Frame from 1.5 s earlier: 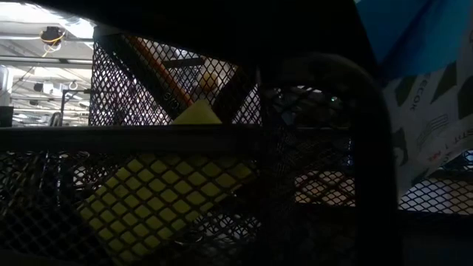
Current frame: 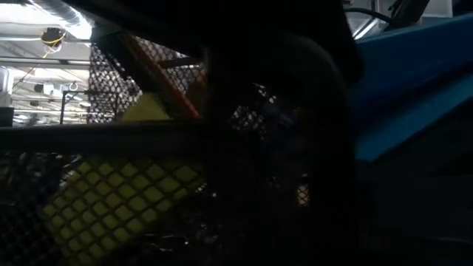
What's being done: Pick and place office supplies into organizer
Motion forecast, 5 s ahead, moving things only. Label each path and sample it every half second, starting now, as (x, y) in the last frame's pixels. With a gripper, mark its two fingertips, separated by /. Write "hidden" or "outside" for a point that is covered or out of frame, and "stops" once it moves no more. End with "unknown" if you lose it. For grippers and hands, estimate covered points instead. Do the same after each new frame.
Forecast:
teal notebook: (418, 92) (404, 154) (390, 216) (384, 241) stops
right gripper: (262, 133)/(259, 122) (259, 131)/(256, 120) (256, 129)/(254, 118) (255, 128)/(253, 116) (255, 121)/(253, 109) (255, 107)/(253, 95) (258, 88)/(256, 76) (281, 78)/(281, 69) (303, 77)/(305, 69) (317, 77)/(321, 67) (332, 76)/(337, 66)

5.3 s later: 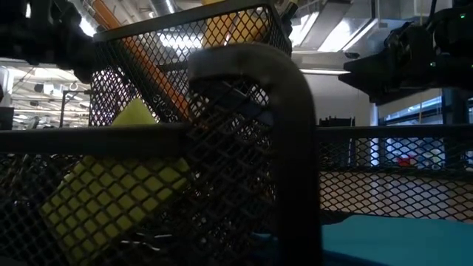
left gripper: (124, 69)/(121, 75) (129, 78)/(126, 84) stops
right gripper: (338, 76)/(344, 66) (341, 75)/(346, 65) (348, 70)/(353, 60) (356, 67)/(362, 57) stops

